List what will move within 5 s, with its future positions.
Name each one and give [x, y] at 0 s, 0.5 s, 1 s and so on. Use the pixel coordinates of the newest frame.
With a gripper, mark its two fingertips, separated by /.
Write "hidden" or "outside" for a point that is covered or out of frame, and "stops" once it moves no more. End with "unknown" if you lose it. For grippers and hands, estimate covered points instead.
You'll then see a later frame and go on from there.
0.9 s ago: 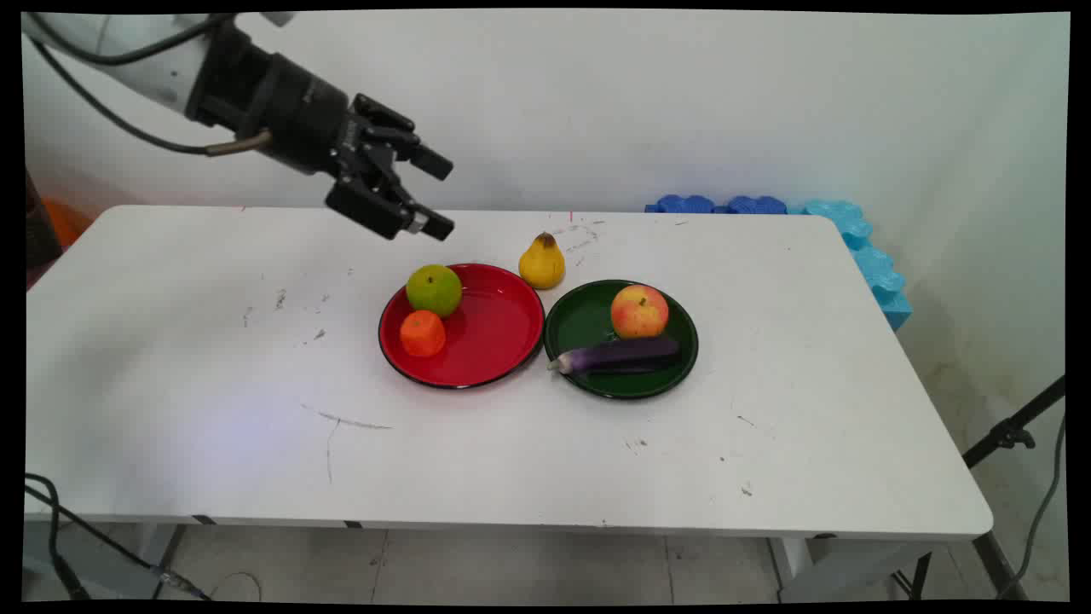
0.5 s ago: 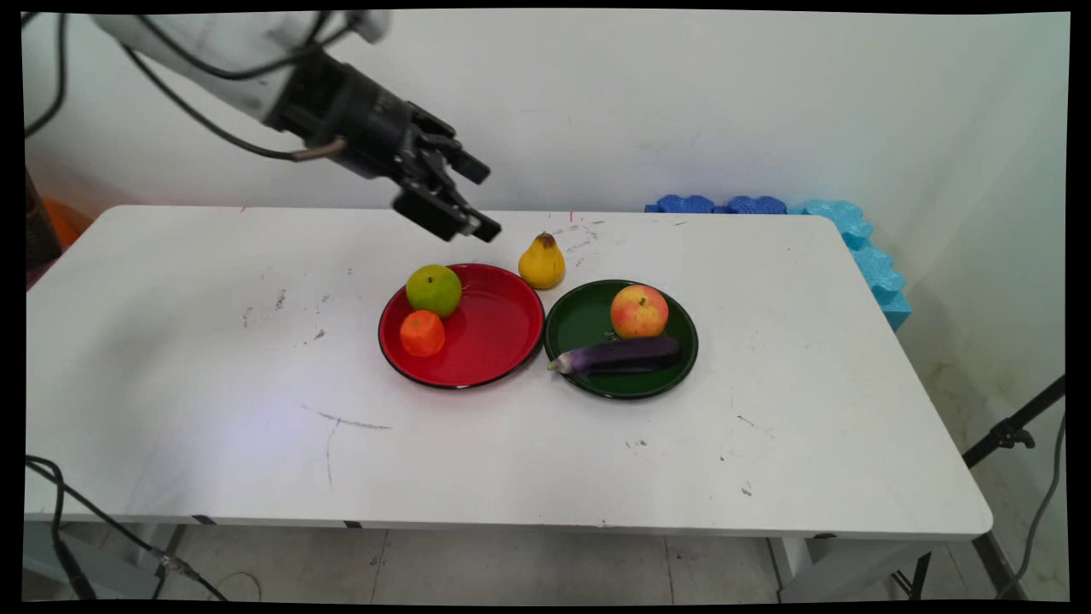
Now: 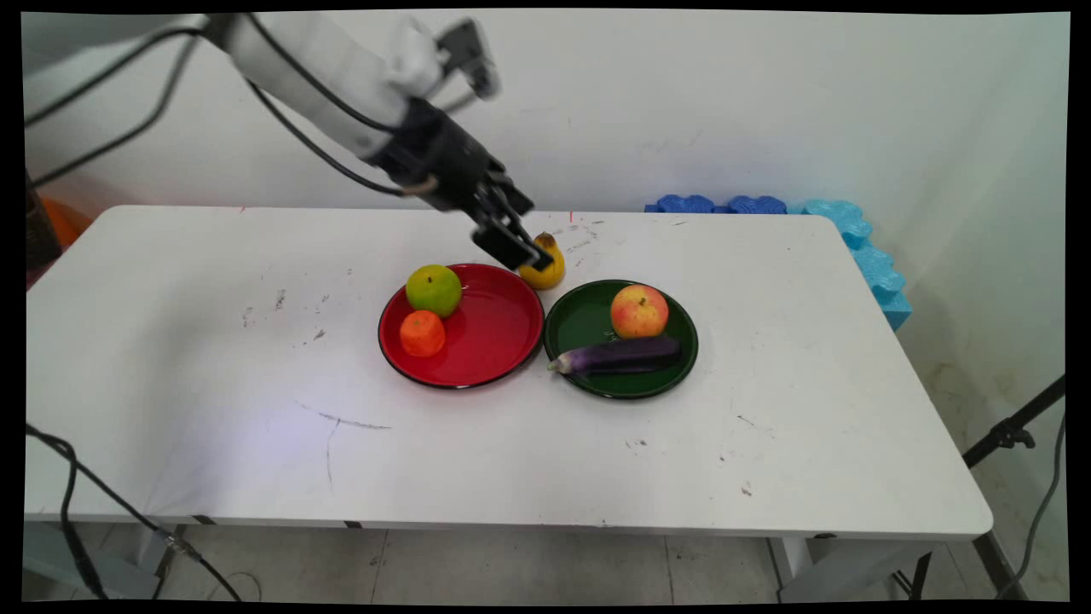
purple eggplant: [619, 355] [619, 355] [619, 355] [619, 355] [619, 355] [619, 354] [619, 350] [619, 345] [618, 318] [591, 313] [548, 344]
black robot gripper: [545, 264]/[528, 208] [568, 295]/[552, 238] [585, 320]/[570, 265] [602, 345]/[587, 292] [610, 358]/[597, 307] [613, 366]/[602, 317] [609, 353]/[605, 334] [606, 347]/[602, 329] [604, 321]/[602, 301] [576, 315]/[578, 296] [531, 346]/[536, 326]

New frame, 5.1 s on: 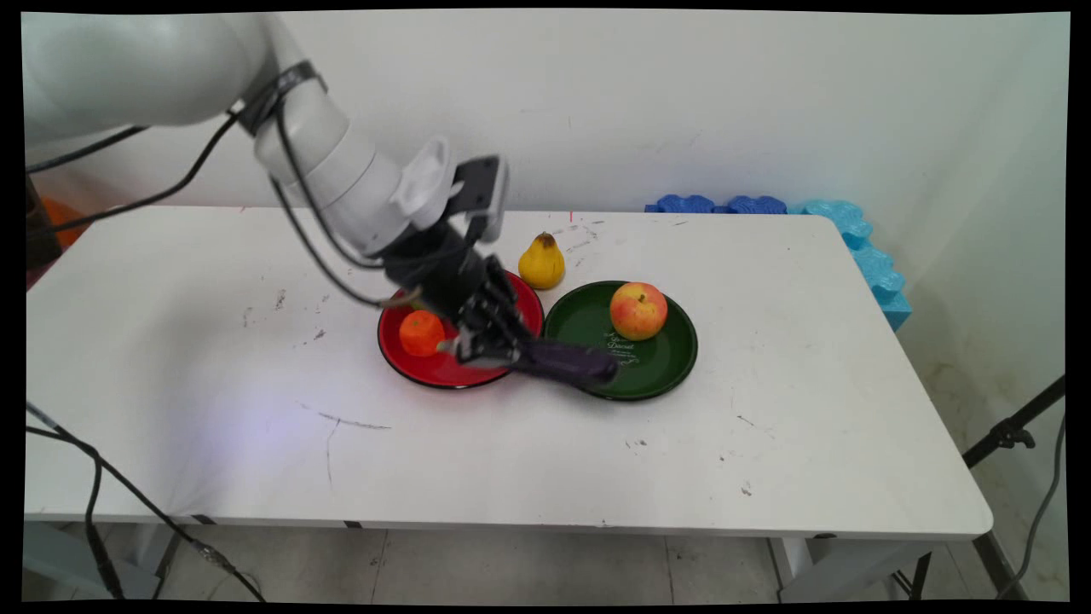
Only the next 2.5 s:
purple eggplant: [535, 358] [516, 408] [513, 437] [514, 448] [515, 458] [515, 464]
black robot gripper: [516, 360]/[523, 339] [498, 411]/[506, 390] [497, 441]/[505, 420] [499, 452]/[507, 431] [500, 463]/[509, 441] [501, 469]/[510, 447]

